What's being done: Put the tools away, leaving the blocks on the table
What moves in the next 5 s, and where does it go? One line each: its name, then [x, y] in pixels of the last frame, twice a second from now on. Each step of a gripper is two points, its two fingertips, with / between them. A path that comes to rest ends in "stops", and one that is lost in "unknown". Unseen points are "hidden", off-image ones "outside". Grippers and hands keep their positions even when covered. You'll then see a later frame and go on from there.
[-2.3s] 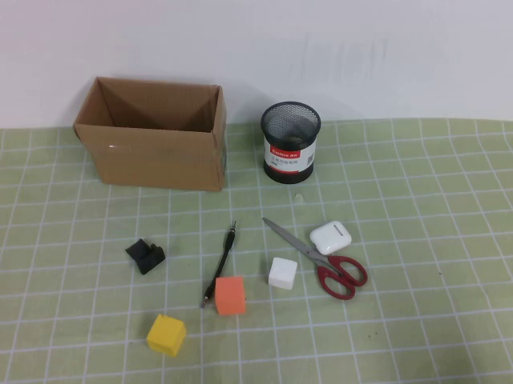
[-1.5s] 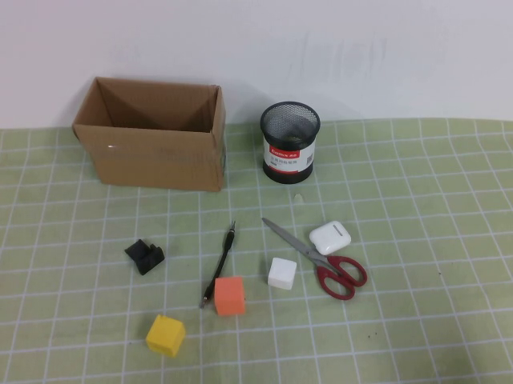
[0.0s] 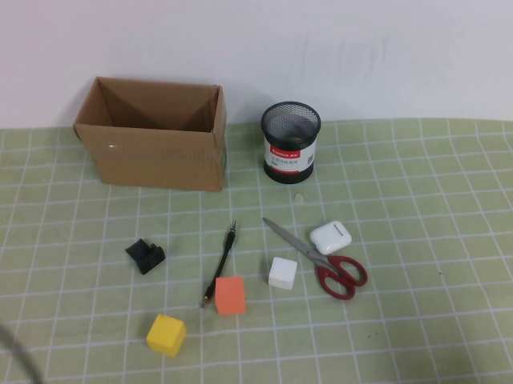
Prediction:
black precision screwdriver: [219, 265] [219, 265] [219, 265] [219, 265] [220, 258] [221, 241] [223, 224] [242, 174] [266, 115] [284, 73] [283, 98]
robot's left gripper: outside [88, 299]/[88, 299] [222, 284]/[223, 284] [247, 279]/[258, 288] [243, 284]/[257, 294] [251, 290]/[256, 293] [255, 254]/[258, 256] [321, 166]/[325, 169] [352, 118]/[356, 120] [329, 108]/[333, 109] [331, 132]/[344, 137]

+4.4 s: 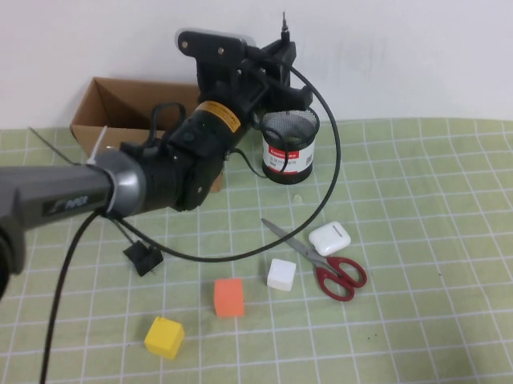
black precision screwdriver: [285, 68] [284, 93] [283, 117] [283, 132] stops
robot's left gripper: [331, 98]/[334, 99] [334, 133]/[340, 136] [302, 131]/[321, 137] [223, 132]/[224, 132] [115, 265]/[115, 265] [52, 277]/[52, 277] outside outside stops

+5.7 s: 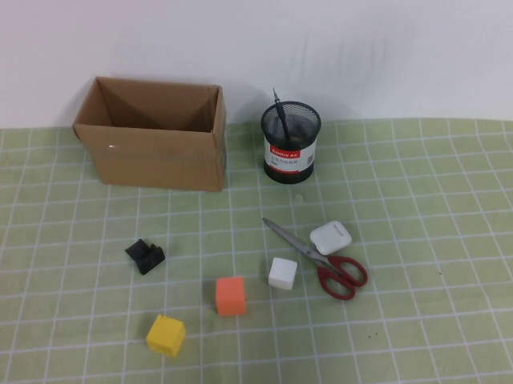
red-handled scissors: [318, 259] [318, 259] [318, 259] [318, 259] [318, 259] [318, 259] [318, 259] [319, 257] [337, 244] [315, 147] [277, 63]
white cube: [282, 274] [282, 274] [282, 274] [281, 275] [277, 277] [273, 280] stops
white earbud case: [330, 238] [330, 238] [330, 238] [330, 238] [330, 238] [330, 238] [336, 238] [339, 232] hidden hidden [340, 230]
robot's right gripper: outside [335, 219]/[338, 216] [298, 246]/[312, 232] [301, 242]/[315, 228] [285, 255]/[296, 243] [293, 241]/[304, 229] [302, 248]/[312, 235] [314, 251]/[314, 251] [334, 218]/[335, 218] [320, 31]/[320, 31] [272, 36]/[272, 36]

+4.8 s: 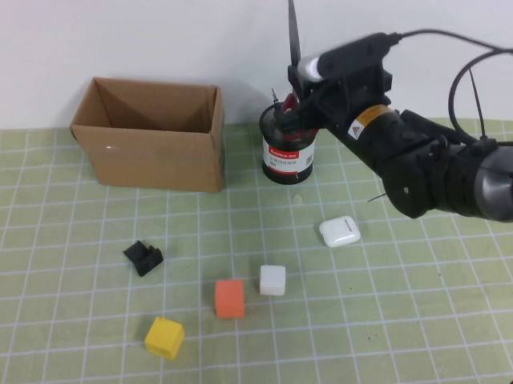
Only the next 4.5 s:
red-handled scissors: [297, 76] [247, 43] [159, 80] [167, 101] hidden hidden hidden hidden hidden hidden
robot's right gripper: [305, 30]/[305, 30] outside outside [153, 11]/outside outside outside outside outside outside outside

